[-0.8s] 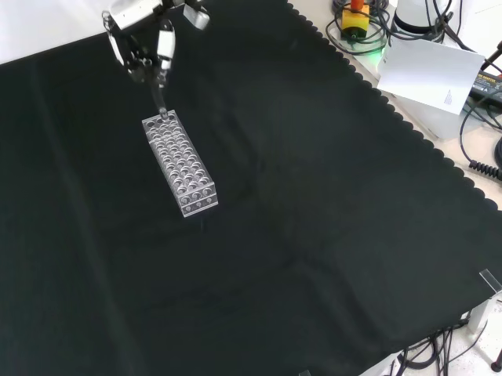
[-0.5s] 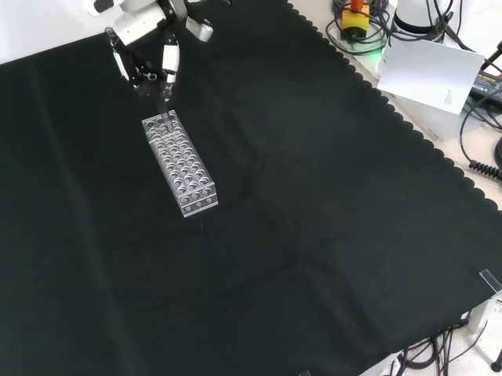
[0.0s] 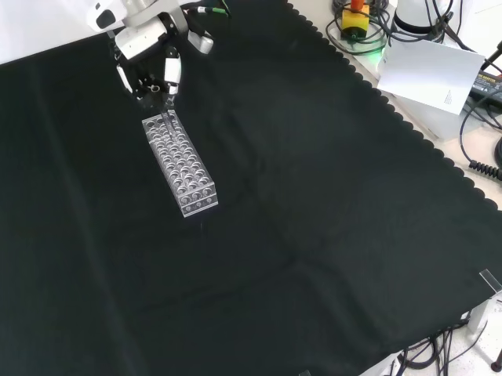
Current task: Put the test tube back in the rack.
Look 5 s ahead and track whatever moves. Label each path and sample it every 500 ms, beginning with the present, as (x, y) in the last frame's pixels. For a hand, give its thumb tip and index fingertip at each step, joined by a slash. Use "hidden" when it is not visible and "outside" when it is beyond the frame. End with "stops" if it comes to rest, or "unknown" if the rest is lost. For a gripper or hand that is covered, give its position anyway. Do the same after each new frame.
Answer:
clear test tube: (165, 115) (166, 123) (168, 131) (169, 139) (169, 137) (172, 142) (174, 149) (177, 154) (181, 157) (181, 161) (181, 165)
black and white robot hand: (169, 107)/(152, 105) (169, 114)/(154, 113) (170, 122)/(155, 121) (172, 130)/(157, 128) (171, 128)/(156, 127) (174, 134)/(159, 132) (177, 141)/(162, 140) (182, 146)/(167, 145) (186, 150)/(171, 149) (185, 152)/(170, 153) (178, 150)/(158, 157)

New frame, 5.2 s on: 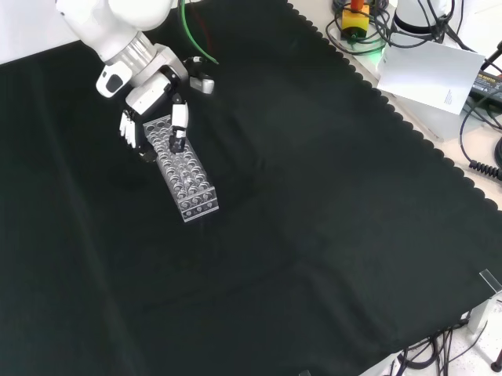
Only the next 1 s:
black and white robot hand: (176, 150)/(153, 159) (173, 132)/(142, 141) (167, 98)/(122, 99)

